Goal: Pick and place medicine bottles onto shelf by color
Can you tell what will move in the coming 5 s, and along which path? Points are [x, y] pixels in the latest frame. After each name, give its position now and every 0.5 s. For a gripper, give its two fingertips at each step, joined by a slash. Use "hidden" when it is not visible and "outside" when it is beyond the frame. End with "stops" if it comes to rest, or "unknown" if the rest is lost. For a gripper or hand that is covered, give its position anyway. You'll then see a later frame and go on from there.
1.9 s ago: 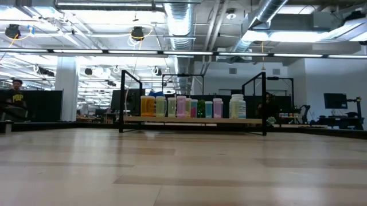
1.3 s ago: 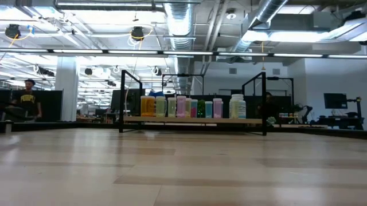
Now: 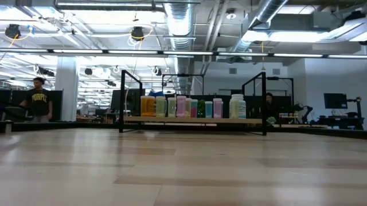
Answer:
translucent yellow pill bottle: hidden hidden hidden hidden hidden hidden hidden hidden [304, 58] [278, 35] [264, 48]
robot's left gripper: outside outside outside outside outside outside outside outside outside [250, 11]/outside [194, 44]/[209, 40]
robot's right gripper: outside outside outside outside outside outside outside outside [316, 66]/[303, 72] [292, 30]/[281, 38] [258, 45]/[256, 48]

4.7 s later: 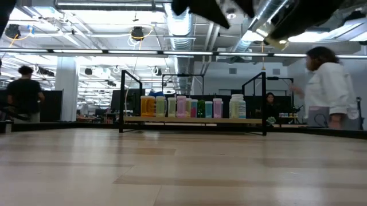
translucent yellow pill bottle: [273, 37] [258, 56] [244, 37] [239, 38] [238, 23] [241, 8] [241, 6] hidden hidden hidden [231, 30]
robot's left gripper: [230, 25]/[252, 15] [191, 58]/[207, 54] [188, 55]/[207, 45] [233, 44]/[244, 29] [229, 30]/[242, 19] [233, 21]/[245, 8] [239, 13]/[246, 4] [241, 14]/[247, 6] [240, 17]/[244, 13] [240, 21]/[243, 17] [235, 48]/[238, 43]
robot's right gripper: [273, 37]/[267, 42] [255, 55]/[254, 59] [243, 41]/[242, 46] [232, 38]/[233, 43] [233, 14]/[233, 20] [237, 0]/[235, 8] outside/[235, 5] outside/[228, 5] [228, 1]/[226, 10] [231, 8]/[229, 18] [252, 23]/[249, 40]

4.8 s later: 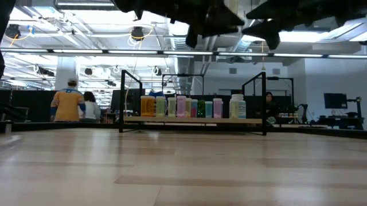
translucent yellow pill bottle: [231, 13] [231, 32] [231, 35] [229, 38] [233, 57] [237, 80] [237, 91] [227, 86] [212, 96] [208, 106] [206, 106]
robot's left gripper: [239, 29]/[242, 25] [236, 48]/[238, 42] [233, 53]/[235, 47] [232, 56]/[234, 50] [229, 62]/[235, 52] [206, 63]/[215, 50] [181, 56]/[190, 42] [176, 59]/[186, 47] [150, 55]/[162, 43] [140, 56]/[153, 46] [140, 55]/[153, 45]
robot's right gripper: [244, 16]/[241, 32] [250, 18]/[244, 38] [232, 27]/[226, 45] [231, 32]/[228, 41] [236, 42]/[235, 50] [238, 77]/[240, 81] [238, 92]/[241, 93] [226, 81]/[228, 82] [210, 92]/[211, 93] [209, 105]/[209, 105] [205, 104]/[206, 104]

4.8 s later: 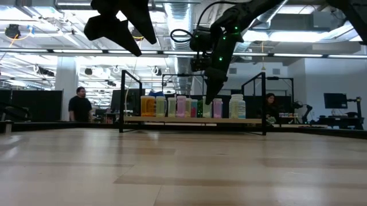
translucent yellow pill bottle: [207, 106] [205, 106] [202, 106] [200, 108] [203, 108] [216, 114] stops
robot's left gripper: [140, 55]/[153, 45] [140, 55]/[153, 45] [140, 56]/[153, 45] [139, 56]/[152, 46] [139, 56]/[152, 46] [139, 56]/[152, 46] [137, 58]/[150, 48] [129, 57]/[143, 48] [130, 56]/[144, 49] [131, 56]/[144, 49] [124, 59]/[138, 54]
robot's right gripper: [207, 105]/[208, 104] [204, 104]/[205, 104] [203, 103]/[203, 103] [203, 108]/[202, 108] [204, 110]/[204, 109] [204, 108]/[203, 107] [217, 99]/[218, 100] [235, 106]/[235, 107] [228, 105]/[231, 106] [221, 106]/[226, 107] [218, 114]/[221, 112]

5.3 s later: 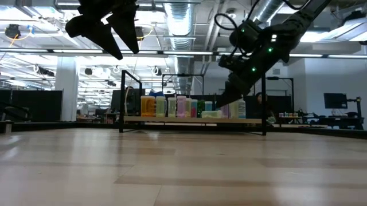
translucent yellow pill bottle: [212, 114] [212, 114] [212, 114] [212, 114] [213, 114] [214, 114] [215, 114] [222, 92] [240, 53] [263, 21] hidden
robot's left gripper: [122, 59]/[136, 54] [122, 59]/[135, 54] [121, 59]/[134, 54] [114, 61]/[128, 58] [114, 62]/[127, 58] [112, 63]/[126, 59] [112, 63]/[126, 59] [131, 55]/[144, 48] [180, 30]/[193, 19] [223, 18]/[235, 0] outside
robot's right gripper: [215, 108]/[217, 106] [210, 101]/[212, 98] [210, 102]/[211, 99] [206, 113]/[205, 109] [212, 115]/[210, 112] [212, 120]/[210, 117] [213, 120]/[212, 118] [217, 98]/[216, 98] [233, 49]/[230, 50] [259, 26]/[254, 24] outside

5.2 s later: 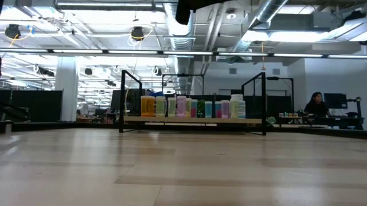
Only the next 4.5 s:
translucent yellow pill bottle: hidden [255, 1] [256, 2] hidden hidden hidden hidden hidden hidden [236, 15]
robot's left gripper: outside outside outside outside outside outside outside outside outside [212, 8]/outside

